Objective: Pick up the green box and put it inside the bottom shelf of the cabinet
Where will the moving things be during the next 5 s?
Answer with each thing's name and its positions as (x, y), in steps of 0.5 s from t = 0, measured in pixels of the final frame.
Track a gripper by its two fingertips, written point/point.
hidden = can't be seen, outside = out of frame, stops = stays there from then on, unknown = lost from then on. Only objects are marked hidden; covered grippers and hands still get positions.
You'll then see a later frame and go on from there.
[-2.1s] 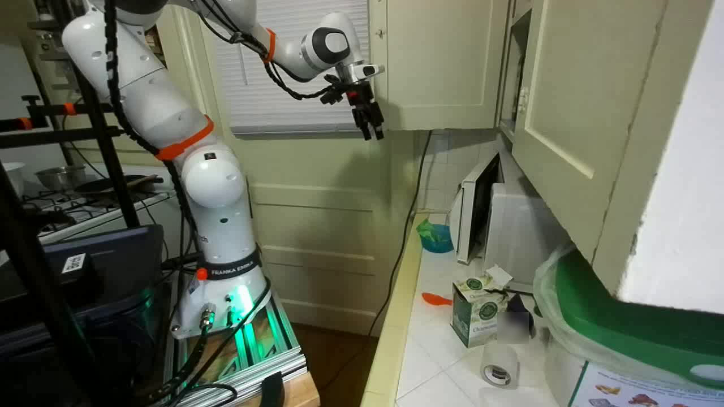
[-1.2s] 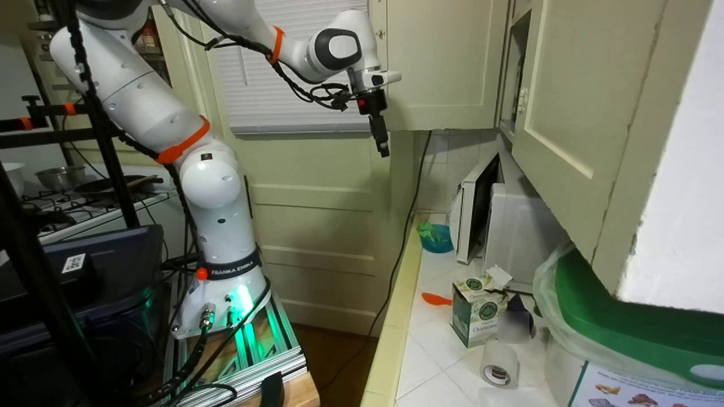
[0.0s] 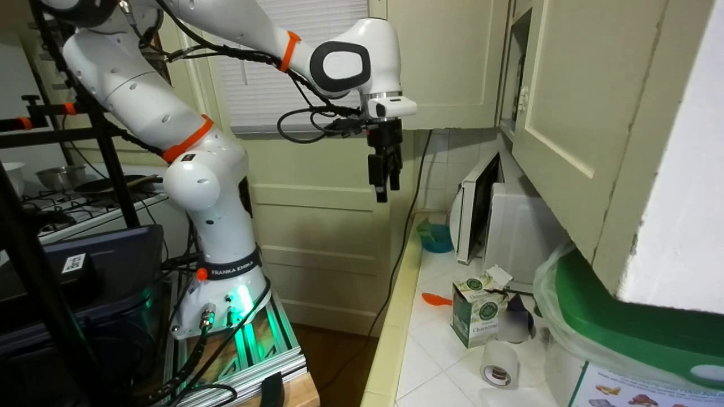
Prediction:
gripper: (383, 203)/(395, 192) (399, 251)/(425, 234) (422, 265)/(450, 245) (414, 272)/(448, 257) (415, 284)/(455, 276) (421, 298)/(456, 293) (430, 300)/(469, 295) (440, 306)/(467, 302) (457, 302)/(460, 302) stops

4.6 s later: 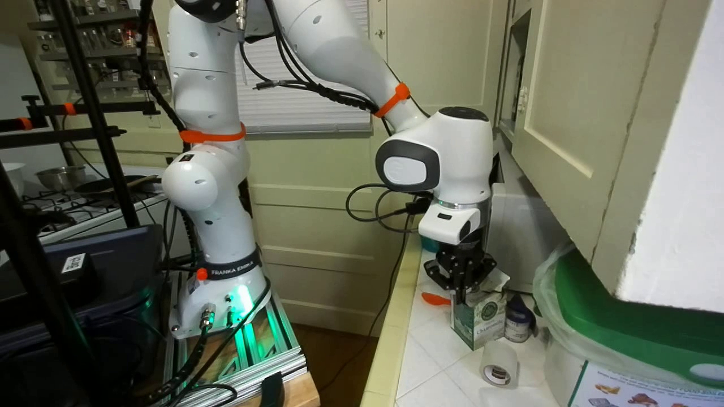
green and white tea box: (478, 313) (469, 310) (460, 304) (447, 280) (435, 241) (433, 190) (447, 151) (452, 149) (459, 140) (468, 124) (485, 108)
gripper: (456, 302)/(460, 302) (458, 301)/(458, 301) (440, 287)/(440, 287) (430, 267)/(430, 267) (421, 229)/(421, 229) (421, 169)/(421, 169) (434, 133)/(434, 133) (436, 137)/(436, 137) (449, 123)/(449, 123) (451, 111)/(451, 111) (464, 93)/(464, 93)

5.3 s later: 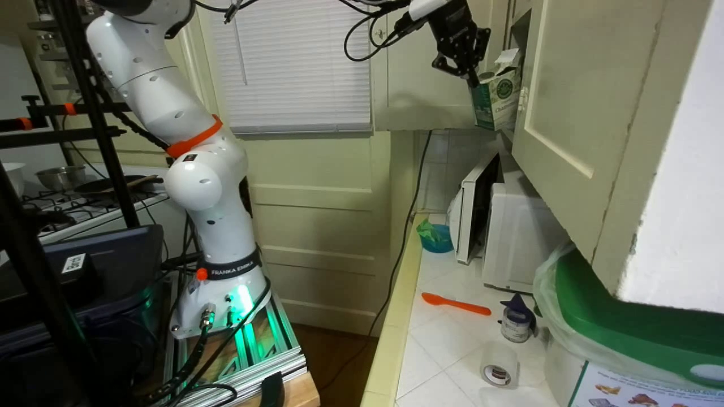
green and white tea box: (498, 99) (515, 99) (523, 106) (522, 113) (521, 113) (521, 113) (517, 113) (517, 113) (521, 114) stops
gripper: (475, 87)/(475, 87) (496, 86)/(496, 85) (508, 89)/(508, 89) (506, 95)/(520, 88) (495, 93)/(529, 74) (475, 103)/(508, 85) (480, 120)/(502, 106) (505, 110)/(511, 104) (522, 103)/(533, 90) (522, 96)/(538, 70) (502, 92)/(516, 67)

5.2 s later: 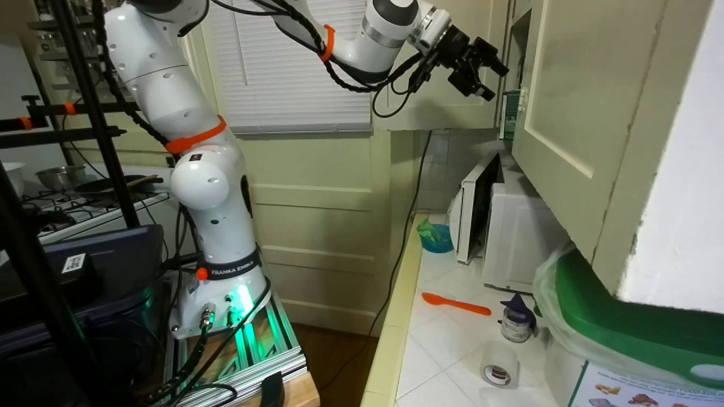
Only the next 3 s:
gripper: (494, 97)/(506, 74) (499, 106)/(502, 96) (509, 108)/(509, 108) (523, 107)/(523, 107) (509, 110)/(510, 103) (468, 130)/(472, 117) (445, 124)/(452, 116)

